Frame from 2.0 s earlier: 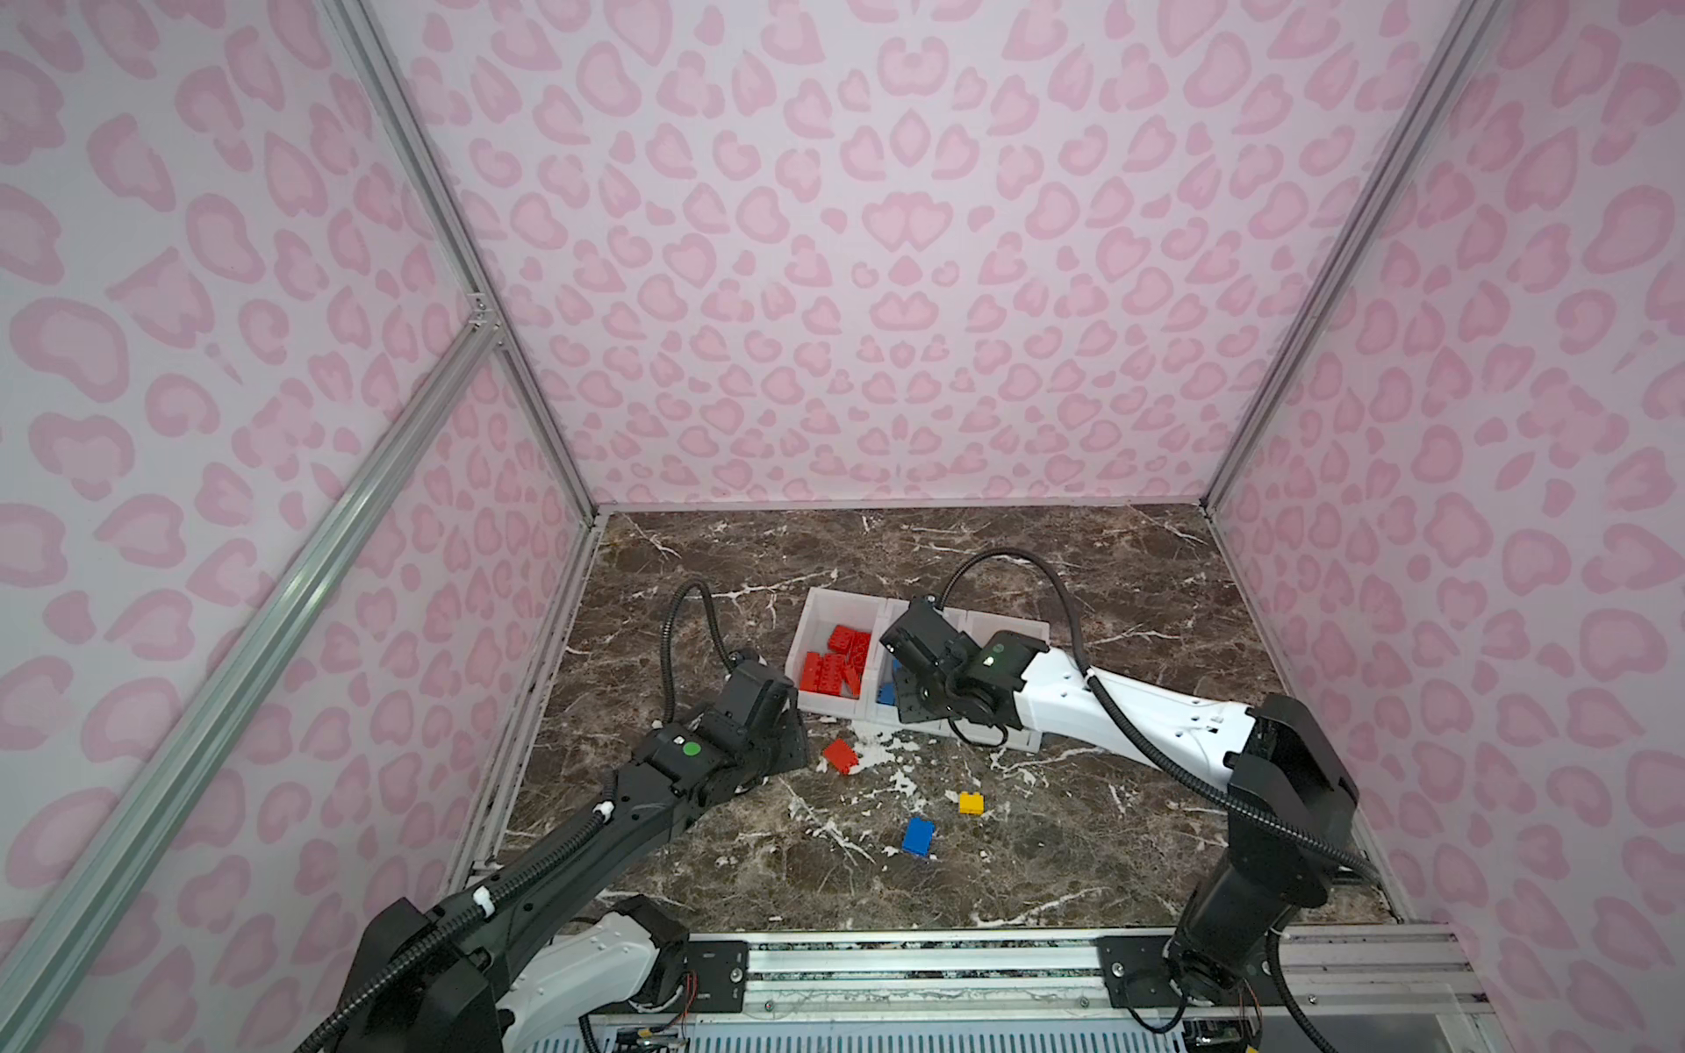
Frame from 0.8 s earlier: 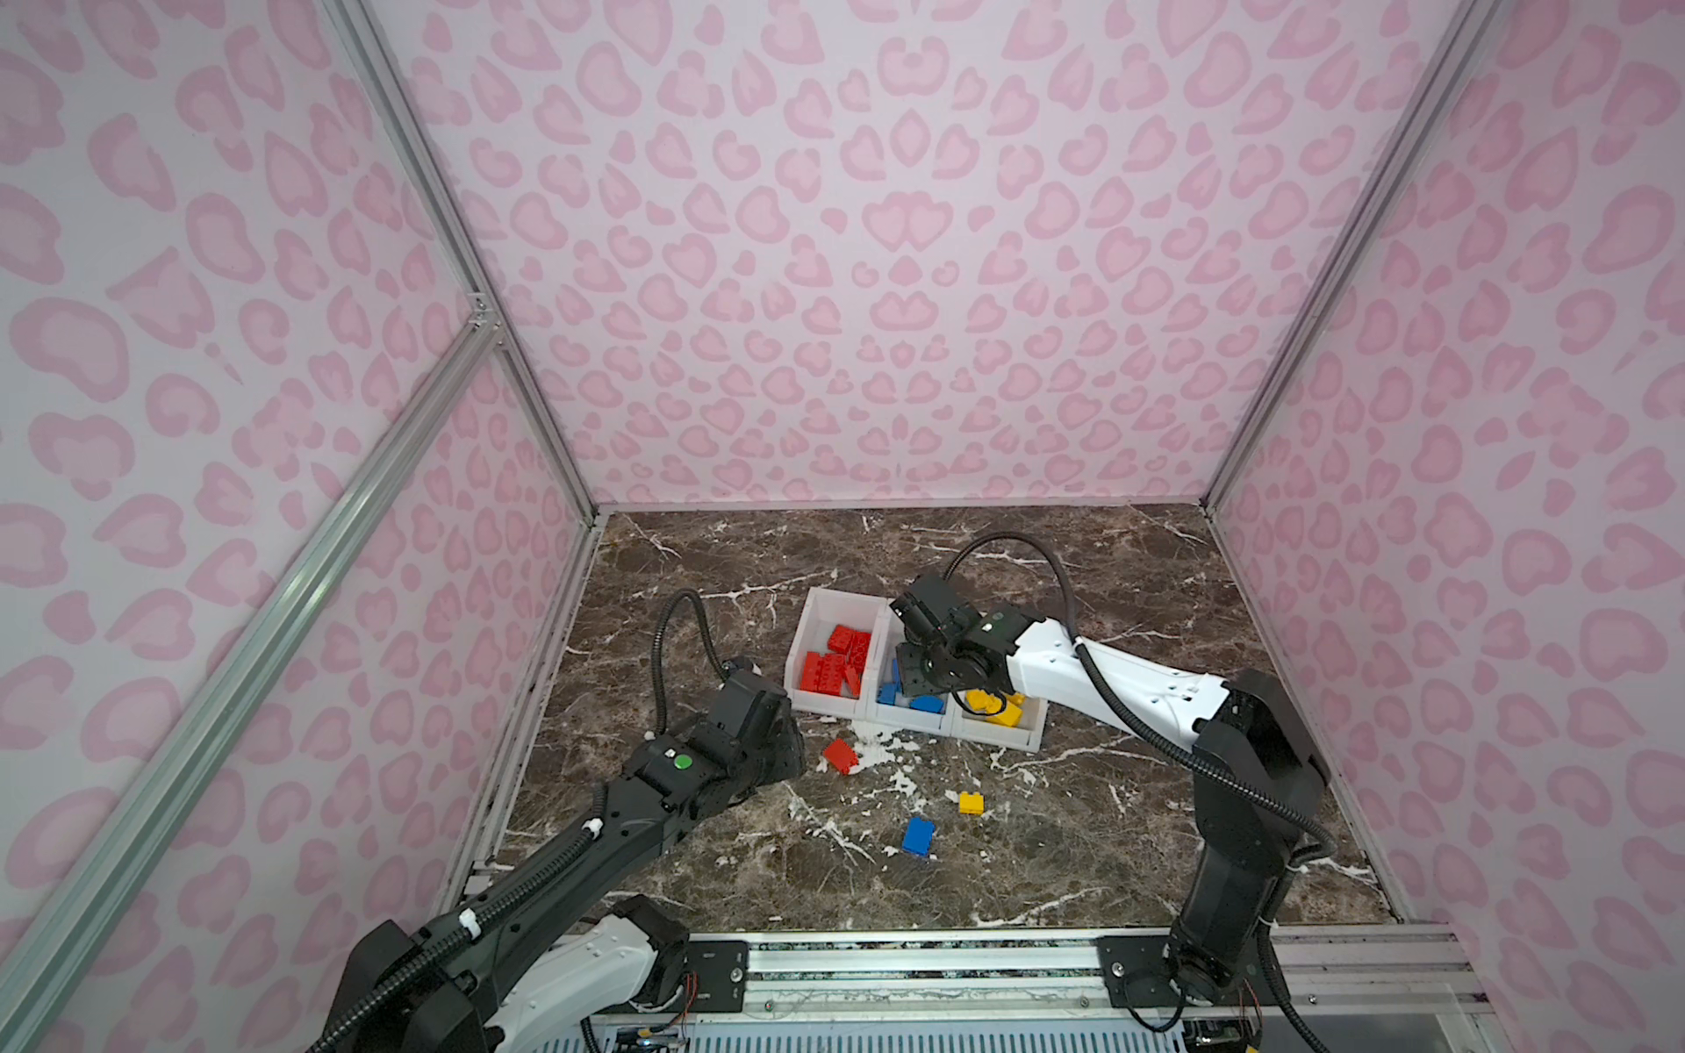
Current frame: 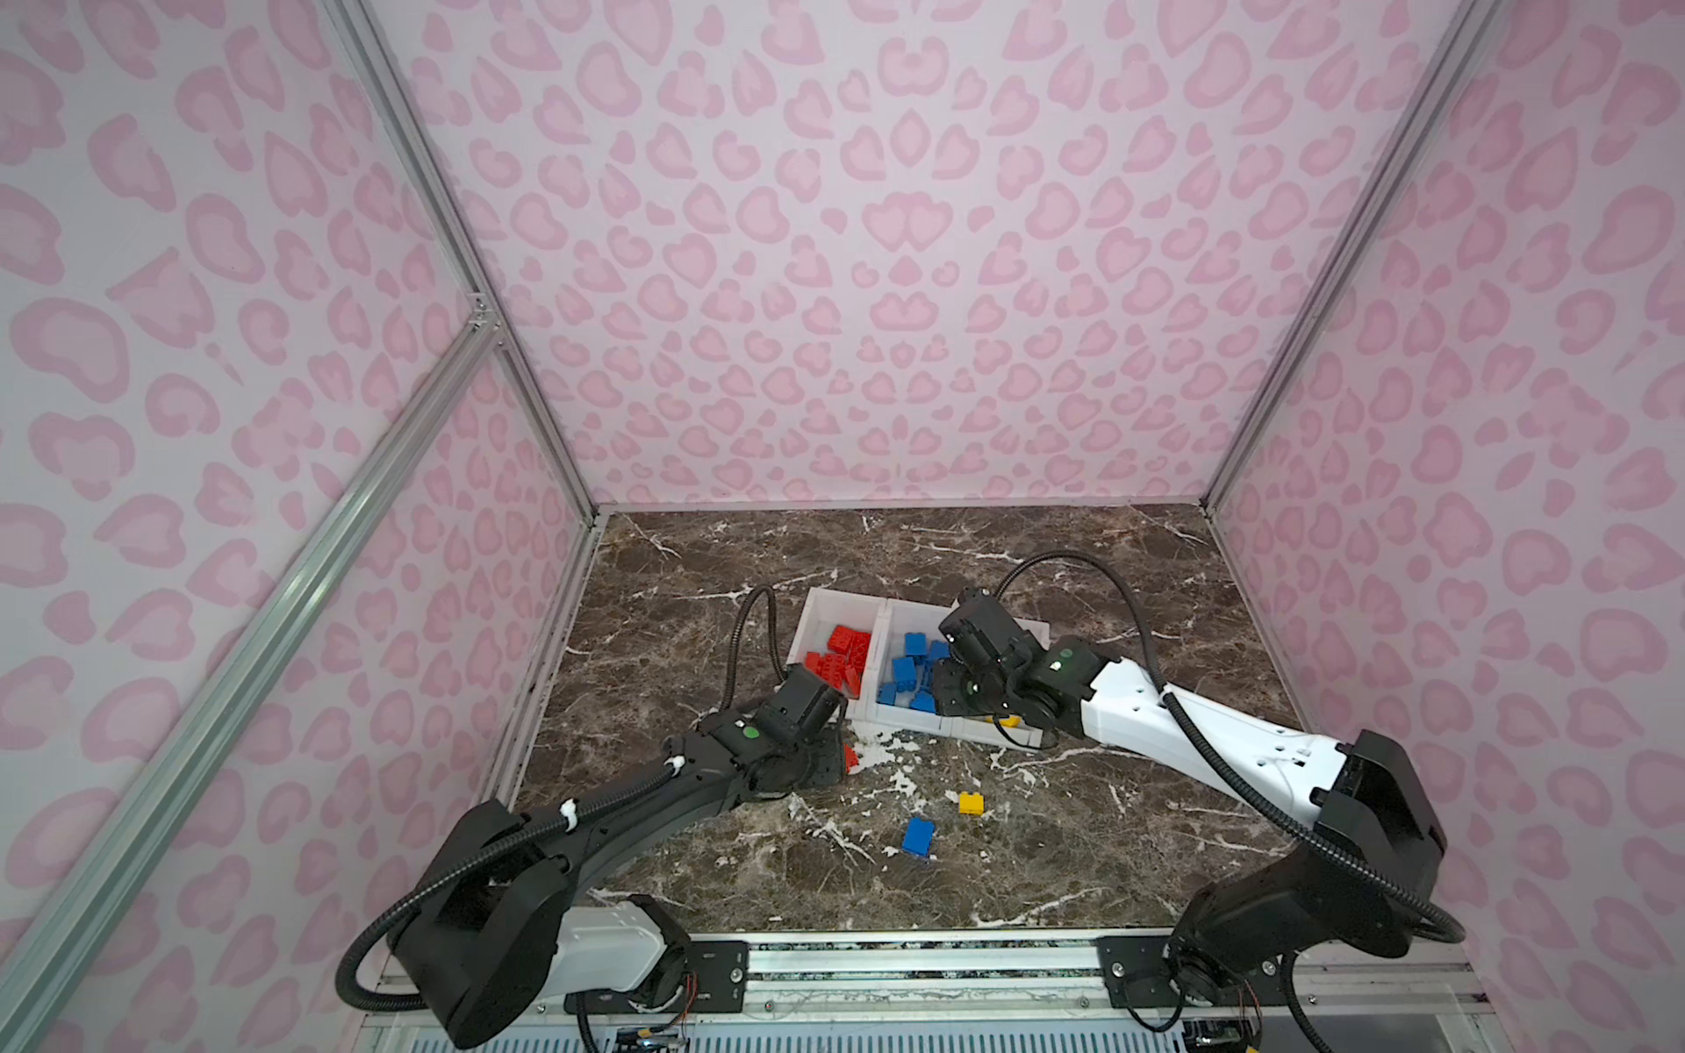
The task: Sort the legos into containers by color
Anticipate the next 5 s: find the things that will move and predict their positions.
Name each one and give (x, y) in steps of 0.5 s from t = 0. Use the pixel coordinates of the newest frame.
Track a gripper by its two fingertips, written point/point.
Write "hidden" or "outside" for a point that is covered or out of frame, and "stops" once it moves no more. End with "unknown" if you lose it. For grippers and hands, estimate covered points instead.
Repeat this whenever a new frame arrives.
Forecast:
red lego brick: (840, 756) hidden hidden hidden hidden hidden hidden hidden (827, 629) stops
robot's left gripper: (801, 759)/(840, 754) (820, 752)/(860, 744) (821, 750)/(861, 741) (824, 753)/(856, 746) (827, 752)/(850, 747) (826, 744)/(847, 741) (814, 638)/(835, 634) (808, 607)/(832, 605) (798, 608)/(831, 604) (765, 666)/(800, 659) (742, 716)/(776, 705)
robot's right gripper: (931, 687)/(967, 686) (943, 694)/(980, 695) (947, 696)/(983, 697) (948, 698)/(984, 699) (949, 699)/(985, 700) (952, 700)/(988, 702) (955, 698)/(992, 700) (969, 702)/(1007, 704) (976, 704)/(1014, 706) (987, 769)/(1028, 770) (953, 790)/(994, 791)

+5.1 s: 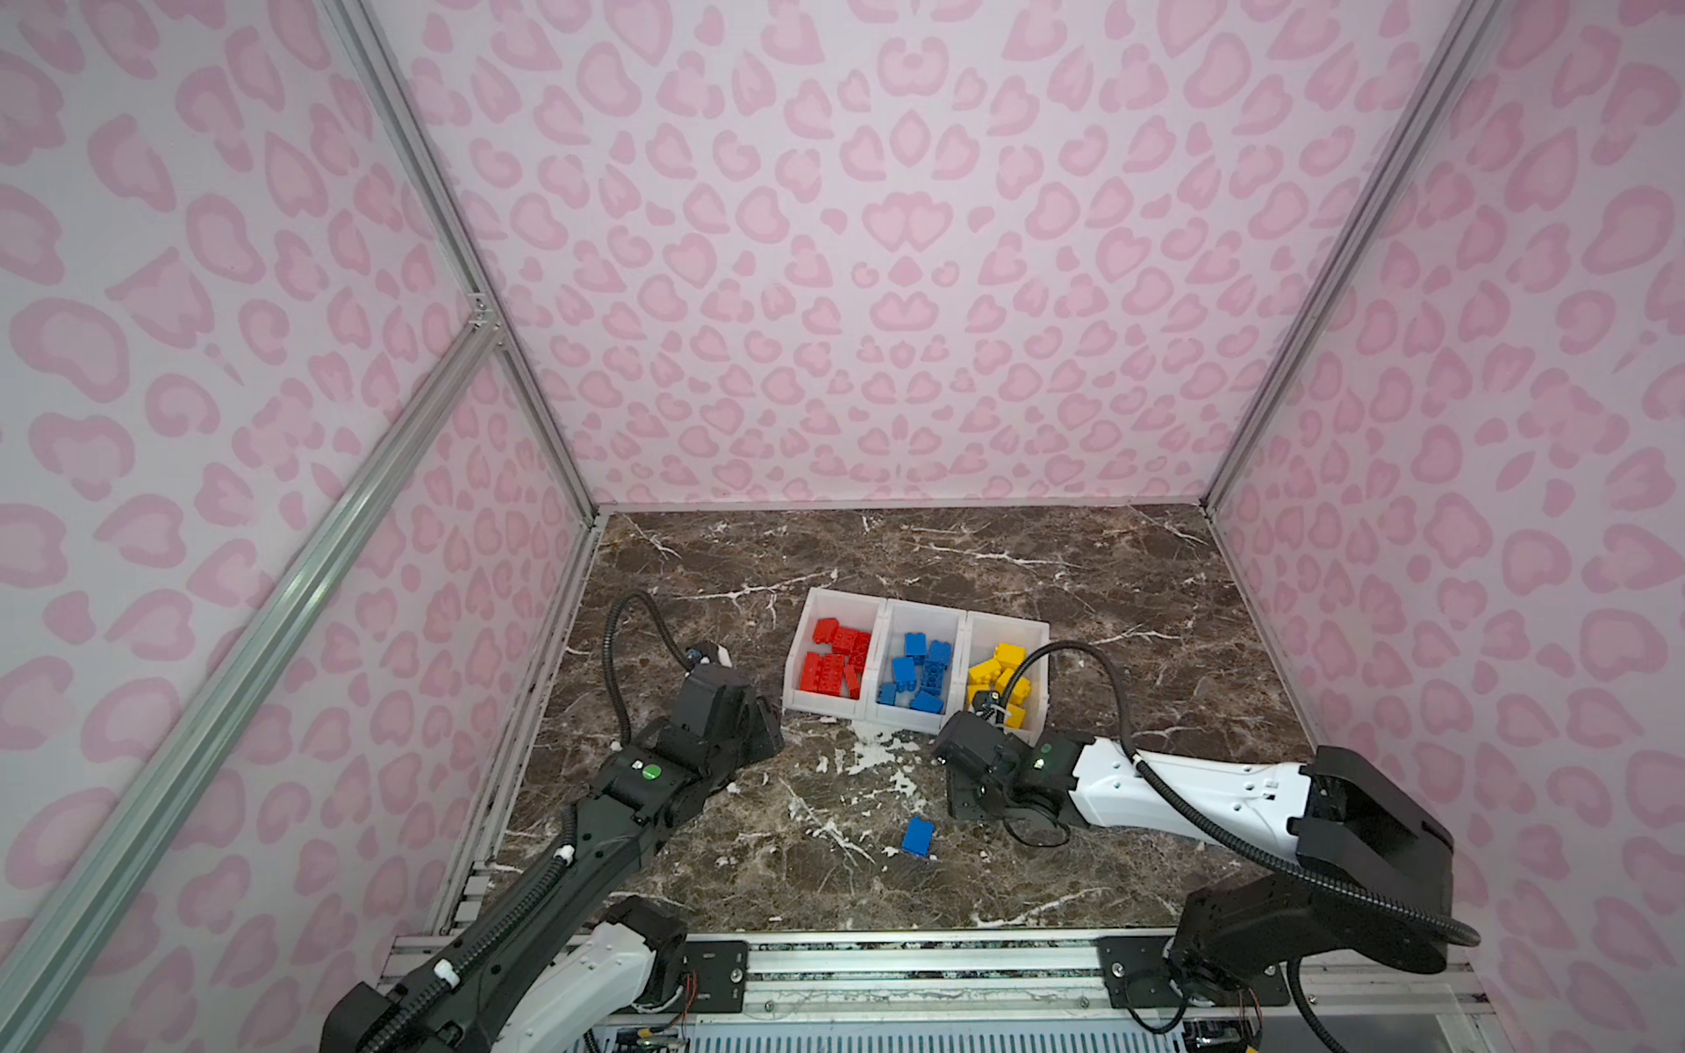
robot's left gripper: (740, 721)/(774, 709) (740, 738)/(773, 726) (741, 742)/(774, 730) (740, 743)/(773, 730) (739, 745)/(772, 732) (736, 750)/(770, 737) (740, 755)/(773, 742) (754, 763)/(789, 753) (836, 787)/(874, 794) (895, 814)/(931, 834) (909, 825)/(936, 841)
robot's right gripper: (952, 792)/(992, 792) (952, 802)/(985, 802) (955, 801)/(976, 801) (959, 742)/(980, 743) (990, 639)/(1010, 641) (971, 631)/(1004, 633) (981, 636)/(1015, 639) (995, 649)/(1030, 654) (1006, 667)/(1042, 673) (1012, 674)/(1048, 681) (1015, 680)/(1051, 687)

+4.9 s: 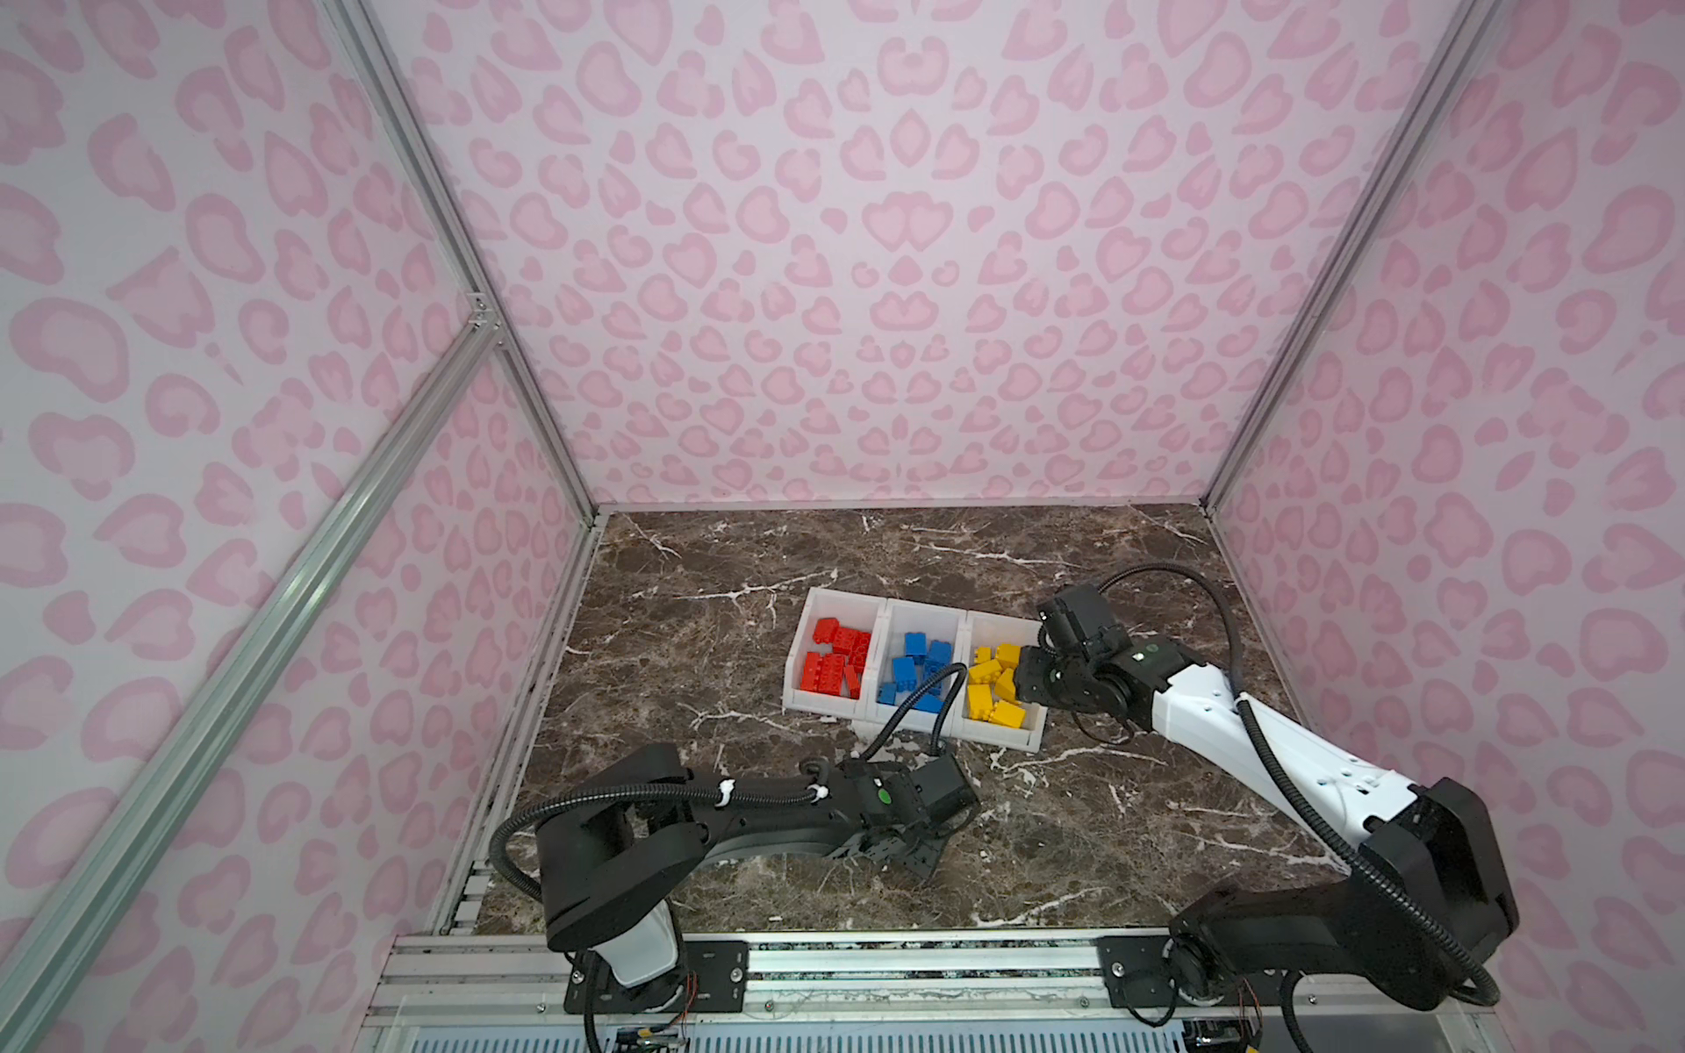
robot's left gripper: (904, 825)/(936, 843) (921, 822)/(939, 832) (919, 690)/(938, 697) (904, 623)/(923, 630) (894, 617)/(924, 628) (873, 607)/(906, 616) (687, 594)/(753, 584) (574, 686)/(634, 649) (637, 661)/(697, 648) (642, 645)/(703, 636) (642, 644)/(703, 635)
robot's right gripper: (1014, 678)/(1050, 684) (1017, 678)/(1053, 685) (1024, 673)/(1060, 681) (1031, 685)/(1067, 693) (1030, 688)/(1067, 696) (1034, 687)/(1070, 695) (1075, 665)/(1118, 678) (1115, 669)/(1186, 684) (1120, 668)/(1188, 680) (1129, 638)/(1197, 654) (1129, 637)/(1197, 652)

